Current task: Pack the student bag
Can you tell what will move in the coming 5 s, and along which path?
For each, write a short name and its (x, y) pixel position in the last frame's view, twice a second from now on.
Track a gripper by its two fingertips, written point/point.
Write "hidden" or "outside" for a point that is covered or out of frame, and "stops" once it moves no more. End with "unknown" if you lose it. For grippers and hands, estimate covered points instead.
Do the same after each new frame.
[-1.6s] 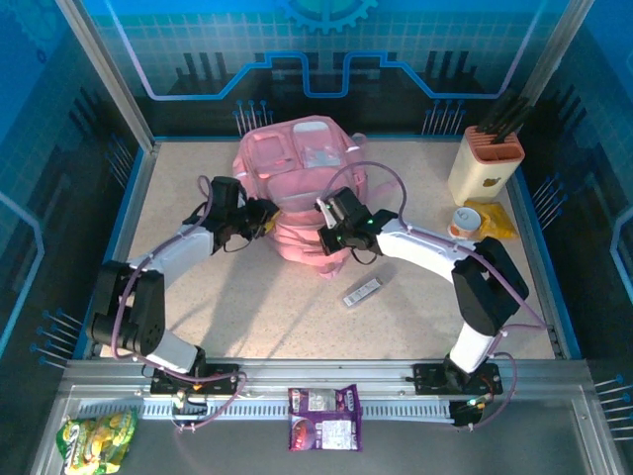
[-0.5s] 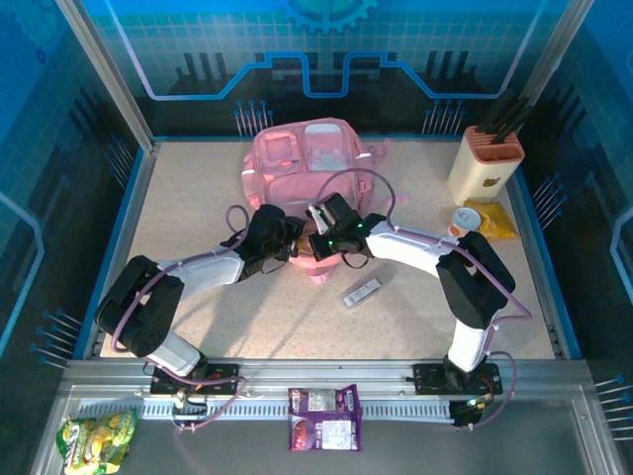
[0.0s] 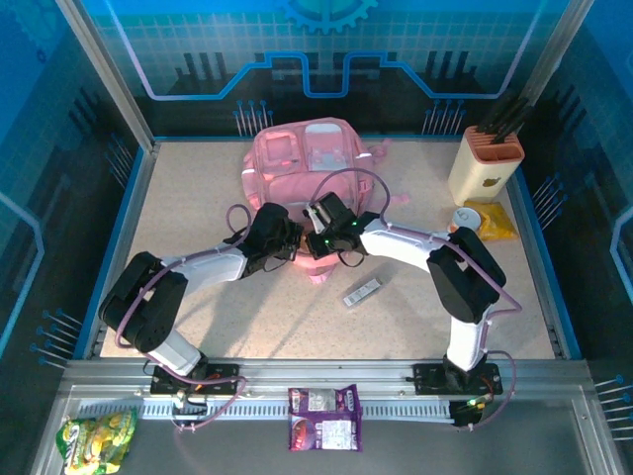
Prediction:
robot's left gripper: (301, 232)/(301, 232) (300, 231)/(301, 230) (285, 221)/(285, 220) (266, 219)/(272, 203) (299, 245)/(304, 227) (301, 233)/(301, 233) (279, 224)/(280, 224) (271, 218)/(271, 218) (268, 215)/(268, 214) (271, 228)/(282, 215) (270, 223)/(295, 207)
robot's right gripper: (311, 246)/(314, 245) (312, 243)/(313, 242) (332, 234)/(332, 234) (316, 242)/(316, 242) (313, 247)/(313, 247) (314, 246)/(315, 245) (331, 226)/(331, 225) (337, 218)/(337, 218) (340, 215)/(345, 213) (307, 198)/(323, 196) (305, 201)/(320, 201)

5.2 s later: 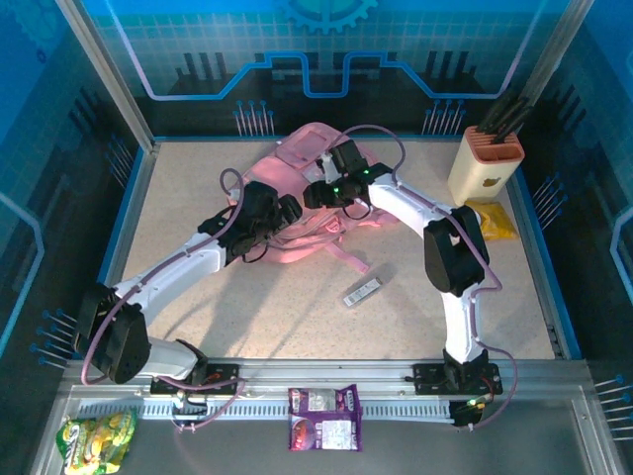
robot's left gripper: (265, 226)/(293, 208) (266, 230)/(296, 213) (273, 243)/(304, 228) (283, 234)/(315, 220) (282, 239)/(315, 225) (278, 239)/(307, 219) (268, 241)/(290, 225) (269, 231)/(288, 224) (271, 230)/(290, 224) (280, 222)/(297, 217) (279, 224)/(289, 221)
robot's right gripper: (307, 202)/(323, 201) (311, 203)/(318, 202) (316, 201)/(317, 201) (321, 206)/(322, 206) (316, 201)/(316, 201) (313, 202)/(314, 202) stops

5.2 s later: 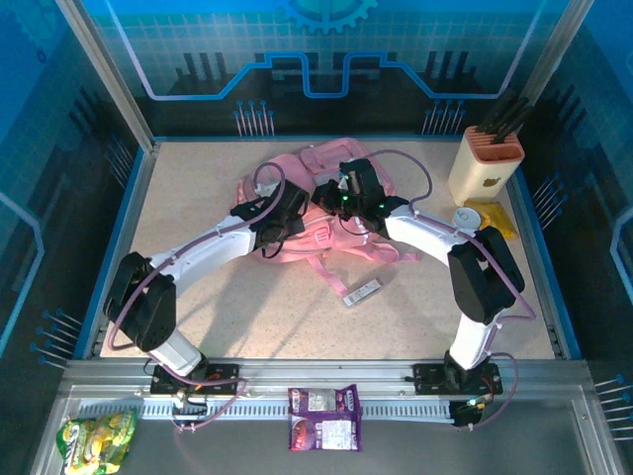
pink backpack: (309, 202) (308, 202) (304, 200) (295, 205) (293, 207) (293, 207) (294, 203) (295, 199) stops
robot's left gripper: (283, 223)/(288, 221) (277, 221)/(278, 221) (273, 223)/(273, 223) (312, 235)/(312, 235) (314, 235)/(315, 235) (313, 239)/(314, 239) (285, 242)/(285, 242) (318, 236)/(318, 236) (324, 235)/(324, 235) (323, 237)/(323, 237) (307, 244)/(307, 244)
robot's right gripper: (312, 197)/(313, 198) (313, 198)/(314, 199) (315, 194)/(316, 194) (314, 167)/(327, 171) (319, 208)/(330, 215) (315, 217)/(316, 218) (326, 211)/(327, 212) (331, 178)/(340, 181) (337, 205)/(348, 213) (335, 206)/(335, 207) (338, 195)/(338, 195)

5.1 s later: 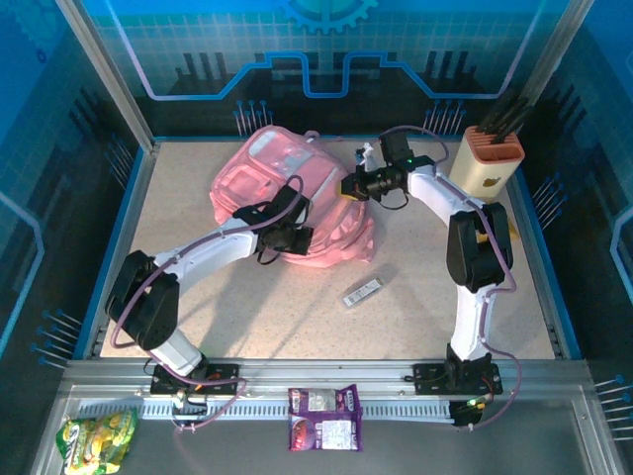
robot's left gripper: (303, 245)/(303, 245) (286, 236)/(286, 236) (294, 249)/(321, 253) (310, 271)/(341, 276) (297, 279)/(329, 280) (287, 276)/(320, 274) (275, 278)/(308, 274) (269, 279)/(301, 273) stops
robot's right gripper: (339, 193)/(339, 193) (338, 190)/(339, 190) (350, 197)/(373, 201) (347, 256)/(376, 253) (342, 312)/(369, 308) (343, 311)/(374, 310) (338, 279)/(369, 277) (341, 286)/(373, 278) (343, 293)/(371, 288) (347, 294)/(367, 290) (360, 295)/(379, 293)

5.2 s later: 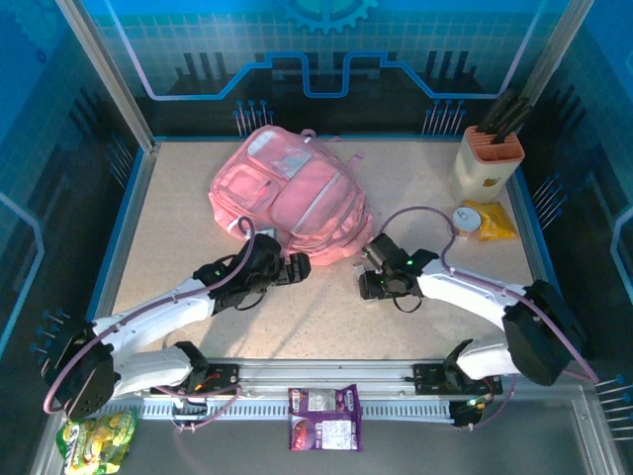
small gray rectangular case: (366, 281) hidden hidden hidden (378, 252) (377, 251) (374, 246) (371, 241) hidden hidden hidden
robot's left gripper: (271, 267)/(303, 263) (266, 255)/(299, 250) (265, 259)/(298, 254) (268, 255)/(301, 252) (309, 209)/(341, 223) (310, 206)/(332, 219) (313, 201)/(321, 206) (317, 203)/(317, 203) (315, 192)/(315, 192) (324, 194)/(324, 194) (324, 194)/(325, 194)
robot's right gripper: (367, 289)/(385, 287) (359, 298)/(382, 293) (362, 301)/(379, 295) (370, 294)/(384, 291) (379, 281)/(393, 278) (378, 277)/(391, 275) (377, 274)/(390, 272) (372, 266)/(385, 263) (353, 245)/(365, 243) (327, 216)/(345, 216) (325, 212)/(332, 215)

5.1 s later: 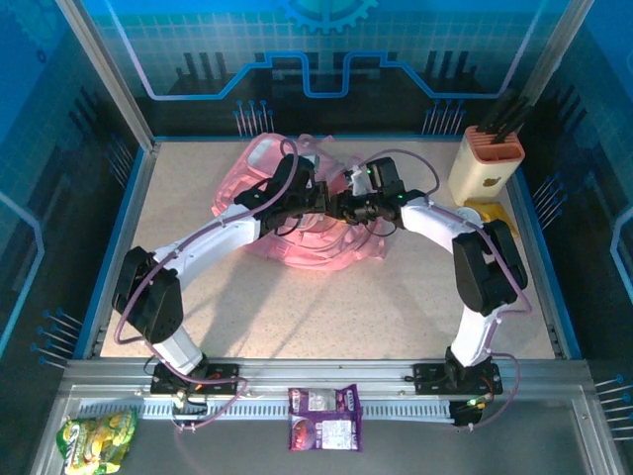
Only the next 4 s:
robot's left gripper: (325, 195)/(325, 195) (319, 199)/(330, 197) (290, 245)/(304, 233) (301, 246)/(310, 231) (289, 239)/(296, 224) (296, 230)/(296, 229) (300, 228)/(301, 227) stops
robot's right gripper: (321, 213)/(327, 216) (337, 215)/(345, 218) (347, 235)/(360, 236) (341, 245)/(355, 244) (342, 245)/(356, 245) (338, 251)/(354, 249) (310, 250)/(321, 248) (308, 246)/(318, 245) (307, 244)/(315, 243)

